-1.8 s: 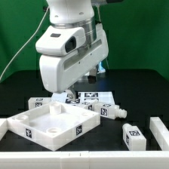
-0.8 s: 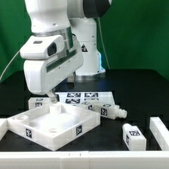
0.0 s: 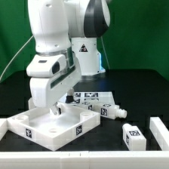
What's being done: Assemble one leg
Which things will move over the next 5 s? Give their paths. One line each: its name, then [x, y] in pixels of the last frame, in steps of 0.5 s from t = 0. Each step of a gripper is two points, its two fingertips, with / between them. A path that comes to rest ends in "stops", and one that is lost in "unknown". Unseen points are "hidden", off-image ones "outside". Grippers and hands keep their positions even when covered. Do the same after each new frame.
white square tabletop: [54, 124] [55, 125] [57, 126] [60, 128] [63, 132] [72, 136] [79, 137] stops
gripper: [58, 113]/[68, 102] [59, 118]/[69, 107] [63, 114]/[66, 111] [63, 113]/[63, 112] [60, 119]/[60, 118] [67, 123]/[67, 122] [74, 124]/[75, 121] [69, 118]/[75, 108] [59, 108]/[70, 100] [53, 108]/[73, 100] [54, 107]/[79, 103]

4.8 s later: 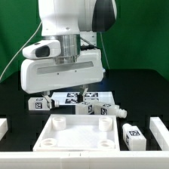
gripper: [54, 107]/[78, 102] [53, 106]/[80, 103] [59, 105]/[81, 106] [62, 106]/[81, 108] [62, 105]/[81, 106] [62, 98]/[81, 98] [67, 101]/[86, 102] [69, 101]/[88, 102] [71, 105]/[90, 106] [73, 108]/[92, 109] [79, 108]/[88, 108]

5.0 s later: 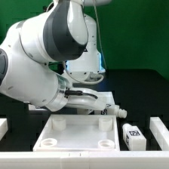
white table leg: [87, 107] [92, 97] [91, 93] [89, 91] [89, 90] [88, 93] [98, 100] [107, 106] [108, 110] [108, 115] [107, 121]
gripper: [79, 108]/[88, 108] [85, 94]/[94, 94] [83, 99]/[93, 98] [81, 83]/[92, 81] [78, 84]/[90, 83] [81, 83]/[94, 81] [88, 90]/[102, 89] [103, 93]/[118, 91] [102, 97]/[117, 96] [100, 106]/[115, 105] [99, 108]/[114, 108]

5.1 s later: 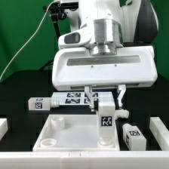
white table leg: [107, 122] [106, 126] [105, 126] [105, 126] [105, 126] [105, 126] [105, 126] [105, 127] [103, 127] [105, 127] [108, 128]
gripper: [99, 111]/[114, 110] [98, 116]/[112, 115] [91, 113]/[118, 112] [92, 104]/[126, 101] [94, 105]/[128, 101] [90, 107]/[124, 103] [85, 110]/[119, 107] [90, 115]/[113, 113] [95, 115]/[110, 113] [96, 114]/[109, 115] [101, 114]/[108, 117]

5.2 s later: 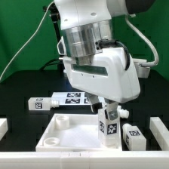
white square tabletop: [82, 136] [82, 136] [82, 136] [82, 136] [82, 136] [83, 137] [86, 138] [90, 138] stops
white table leg: [109, 128] [109, 128] [109, 128] [109, 128] [110, 128] [110, 129] [113, 129] [118, 129] [120, 129] stops
gripper: [101, 114]/[108, 117] [95, 114]/[120, 118] [92, 118]/[126, 117] [94, 122]/[127, 117] [101, 121]/[117, 119] [102, 121]/[117, 119] [107, 120]/[120, 121] [113, 119]/[124, 121] [105, 119]/[137, 121] [102, 123]/[136, 120] [105, 123]/[136, 118]

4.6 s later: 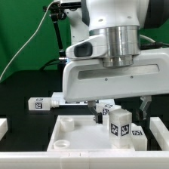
white square tabletop: [91, 138] [90, 138] [89, 138] [91, 137] [98, 137] [107, 137] [105, 135] stops
white table leg: [120, 129] [120, 130] [119, 130] [121, 130] [126, 130] [136, 129] [135, 128] stops
white table leg: [137, 138] [137, 138] [137, 138] [137, 138] [143, 138] [152, 138] stops
gripper: [103, 123]/[137, 119] [104, 124]/[135, 118] [113, 122]/[127, 119] [113, 122]/[128, 120] [120, 120]/[135, 121] [131, 118]/[142, 120] [129, 117]/[151, 121] [123, 118]/[157, 120] [118, 120]/[154, 119] [121, 120]/[153, 116] [121, 119]/[151, 114]

